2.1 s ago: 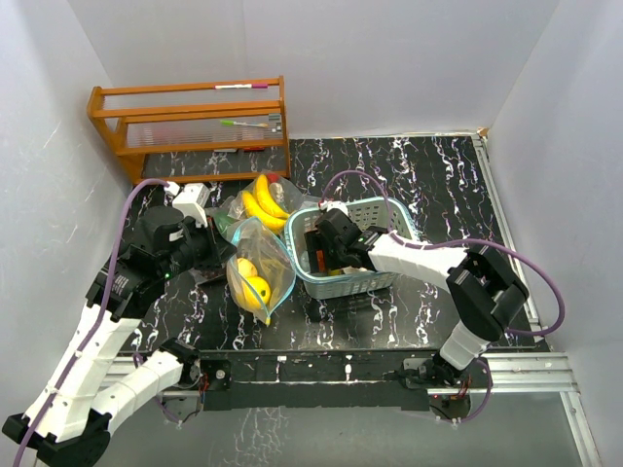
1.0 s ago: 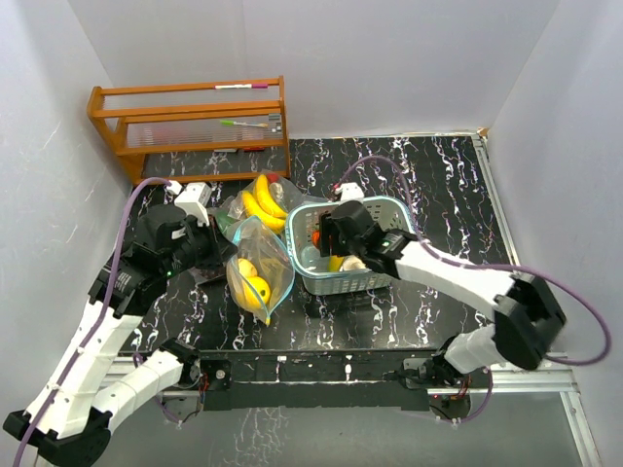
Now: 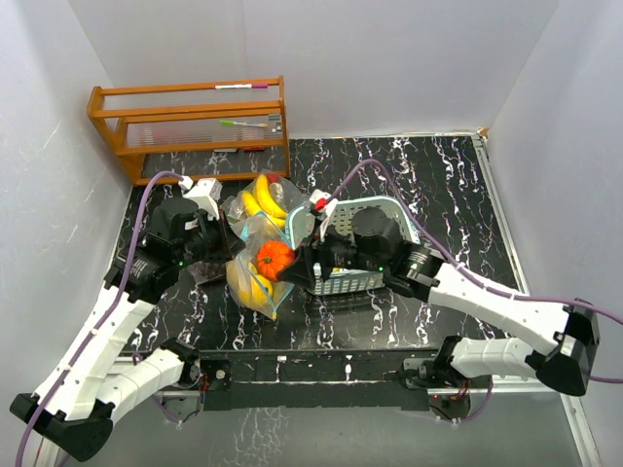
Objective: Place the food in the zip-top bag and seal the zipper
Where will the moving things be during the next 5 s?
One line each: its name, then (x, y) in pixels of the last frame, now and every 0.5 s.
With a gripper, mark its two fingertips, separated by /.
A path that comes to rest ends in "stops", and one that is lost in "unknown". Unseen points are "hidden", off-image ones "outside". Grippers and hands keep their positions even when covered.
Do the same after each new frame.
small orange pumpkin: (275, 260) (275, 264) (267, 293) stops
single yellow banana: (340, 254) (340, 254) (340, 254) (340, 254) (339, 255) (339, 255) (340, 248) (331, 252) (314, 266) (296, 280) (282, 283)
robot's right gripper: (279, 271)/(289, 255) (272, 256)/(298, 235) (289, 237)/(321, 220) (335, 234)/(371, 236) (325, 251)/(359, 254) (328, 255)/(356, 258) (337, 251)/(347, 252) (324, 227)/(333, 227) (303, 262)/(305, 254) (302, 296)/(302, 288) (290, 293)/(292, 287)

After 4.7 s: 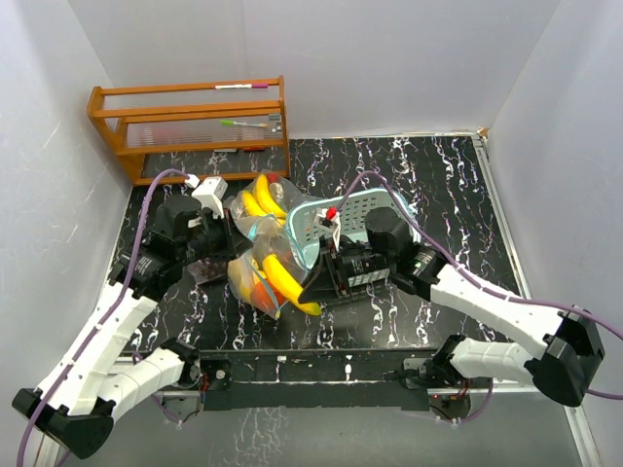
single yellow banana: (288, 286) (277, 271) (270, 262) (272, 274) (273, 274) (273, 275) (273, 275) (272, 275) (272, 275) (273, 271) (274, 267)
pink-orange peach: hidden hidden (382, 254) (382, 254) (382, 254) (380, 253) (379, 251) (351, 237) (317, 224) (303, 233) (290, 242)
robot's right gripper: (298, 297)/(298, 290) (281, 282)/(283, 277) (271, 260)/(285, 252) (292, 241)/(313, 232) (337, 246)/(373, 239) (362, 256)/(396, 248) (368, 257)/(388, 251) (348, 233)/(372, 229) (307, 251)/(319, 235) (279, 269)/(292, 254) (263, 271)/(286, 251)

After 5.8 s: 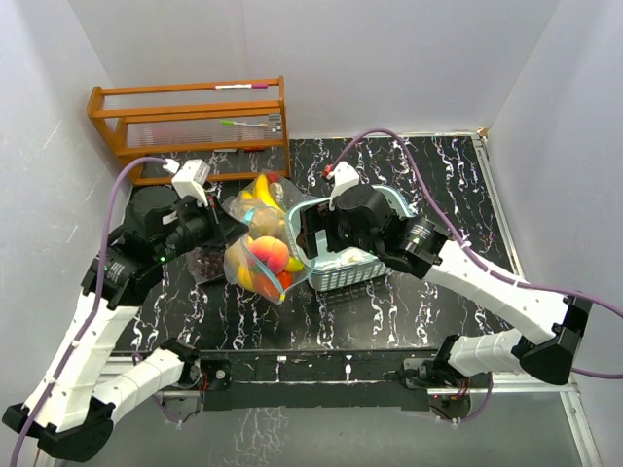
clear zip-top bag with blue zipper: (265, 251) (265, 253) (266, 255) (247, 264) (241, 261) (252, 252) (259, 253) (263, 261) (263, 269) (266, 272) (266, 273)
small orange pumpkin: (273, 281) (273, 282) (274, 283) (256, 289) (252, 287) (266, 280) (271, 283) (271, 292) (270, 299) (275, 301) (275, 302)
single yellow banana: (275, 261) (275, 261) (275, 261) (259, 265) (253, 261) (260, 253) (261, 252) (260, 255) (250, 256) stops
pink-orange peach: (269, 255) (267, 257) (265, 259) (244, 264) (238, 262) (241, 260) (245, 263) (249, 270) (248, 275) (258, 271) (257, 272)
round yellow apple: (251, 276) (252, 277) (253, 278) (231, 291) (217, 291) hidden hidden hidden (260, 308) stops
pale yellow fruit: (237, 260) (239, 261) (240, 262) (212, 272) (194, 271) hidden hidden hidden hidden (245, 294) (245, 294)
robot's left gripper: (247, 227)/(247, 227) (247, 228)/(247, 228) (243, 233)/(244, 233) (226, 247)/(227, 247) (236, 234)/(237, 234) (224, 246)/(225, 246) (231, 253)/(232, 253) (231, 252)/(232, 252) (235, 246)/(236, 246) (238, 256)/(239, 256) (238, 257)/(239, 257)
robot's right gripper: (297, 240)/(331, 225) (299, 245)/(321, 235) (295, 250)/(297, 249) (280, 238)/(282, 237) (282, 252)/(284, 251) (280, 228)/(282, 227) (286, 252)/(288, 251) (272, 228)/(274, 227) (287, 247)/(290, 245) (305, 229)/(337, 219) (352, 239)/(382, 234)

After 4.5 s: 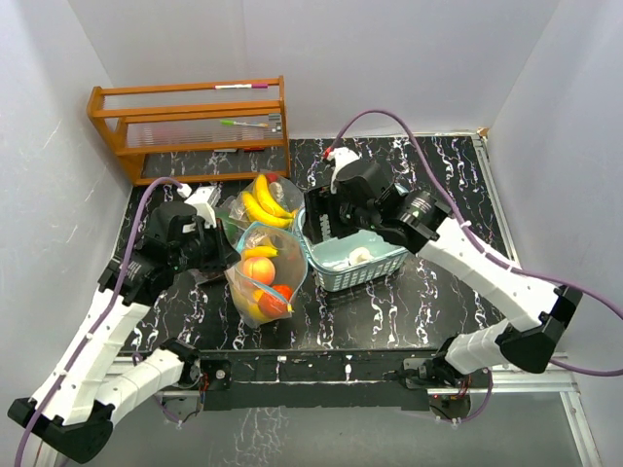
single yellow banana: (254, 254) (254, 254) (254, 254) (254, 254) (256, 254) (258, 254) (261, 255) (264, 255) (267, 255) (270, 255) (273, 256)
white garlic bulb: (360, 257) (360, 257) (360, 255) (361, 249) (361, 240) (350, 246) (339, 252) (328, 258) (317, 264) (306, 270) (295, 275)
round yellow apple: (261, 306) (261, 306) (261, 306) (261, 306) (262, 306) (264, 306) (266, 306) (268, 306) (270, 306) stops
robot's left gripper: (238, 256)/(239, 256) (238, 257)/(239, 257) (237, 257)/(238, 257) (238, 257)/(239, 257) (238, 257)/(239, 257) (240, 254)/(241, 254) (242, 252)/(243, 252) (242, 251)/(243, 251) (242, 244)/(243, 244) (247, 243)/(248, 243) (258, 247)/(259, 247)
robot's right gripper: (304, 230)/(335, 220) (352, 238)/(382, 234) (352, 259)/(379, 254) (357, 263)/(368, 261) (357, 231)/(362, 230) (298, 234)/(302, 231) (263, 250)/(270, 245) (255, 259)/(281, 242) (274, 243)/(306, 228) (291, 265)/(318, 251) (300, 259)/(302, 259)

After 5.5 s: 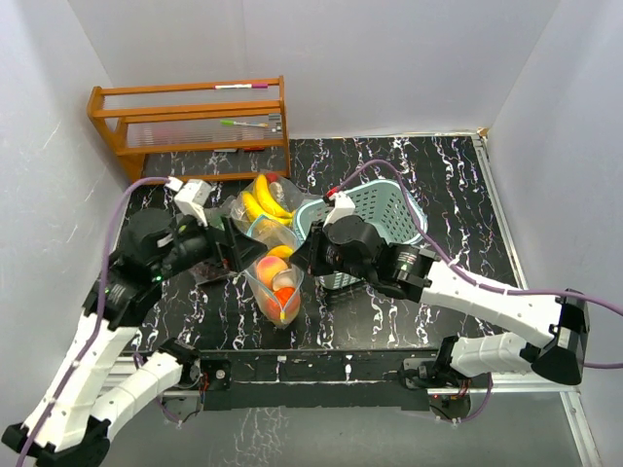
clear zip-top bag with blue zipper: (274, 272) (272, 270) (270, 267) (268, 265) (266, 262) (264, 259) (262, 257) (260, 259) (257, 273) (255, 286) (262, 300)
small orange pumpkin: (283, 303) (279, 299) (275, 296) (272, 292) (268, 289) (264, 285) (260, 282) (255, 279) (250, 276) (247, 275) (267, 288)
pink-orange peach: (272, 271) (270, 270) (268, 268) (266, 266) (264, 265) (262, 263) (260, 261) (259, 263) (258, 273) (258, 283) (262, 296)
white garlic bulb: (284, 281) (283, 278) (281, 274) (279, 271) (278, 267) (276, 264) (275, 260) (271, 262) (264, 278) (258, 294) (262, 311)
round yellow apple: (275, 306) (277, 303) (278, 299) (279, 295) (280, 291) (281, 288) (282, 284) (279, 286) (263, 303) (248, 320) (244, 331)
robot's left gripper: (238, 239)/(266, 246) (220, 254)/(244, 268) (230, 281)/(246, 289) (236, 290)/(253, 293) (240, 280)/(261, 278) (244, 277)/(265, 276) (247, 275)/(265, 272) (254, 271)/(263, 269) (256, 270)/(257, 270) (245, 282)/(247, 282) (251, 305)/(251, 306)
robot's right gripper: (290, 257)/(293, 256) (270, 240)/(272, 240) (270, 222)/(272, 223) (269, 219)/(271, 220) (268, 218)/(270, 219) (260, 216)/(262, 217) (256, 217)/(258, 217) (254, 217)/(256, 218) (257, 220)/(259, 221) (277, 223)/(299, 222) (293, 236)/(319, 229)

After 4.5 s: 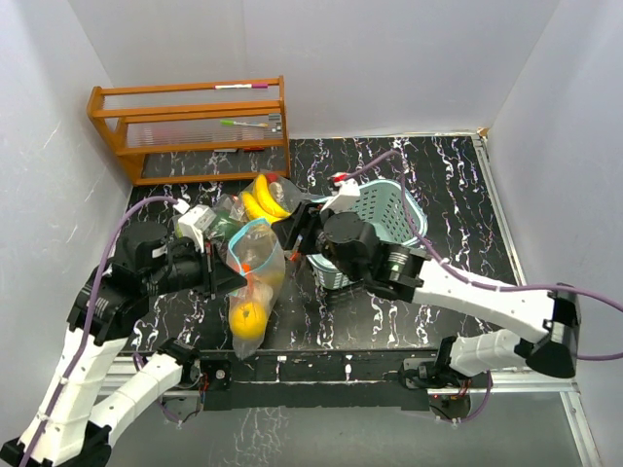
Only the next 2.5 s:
clear zip-top bag with blue zipper: (254, 285) (261, 298) (268, 312) (273, 322) (275, 326) (277, 330)
small orange pumpkin: (245, 274) (265, 287) (285, 300) (298, 312) (302, 320) (306, 329)
pink-orange peach: (258, 282) (262, 295) (266, 307) (270, 317) (272, 321) (274, 326)
white garlic bulb: (258, 293) (262, 309) (266, 326) (269, 338) (268, 344) (268, 350)
round yellow apple: (248, 319) (244, 330) (241, 341) (237, 349) (234, 350) (232, 352)
robot's left gripper: (245, 279)/(247, 280) (250, 303)/(251, 305) (252, 312)/(252, 314) (249, 322)/(248, 324) (238, 321)/(237, 323) (240, 317)/(239, 320)
robot's right gripper: (274, 223)/(294, 223) (293, 232)/(319, 226) (303, 251)/(325, 241) (359, 268)/(368, 251) (346, 312)/(348, 274) (350, 352)/(337, 303)

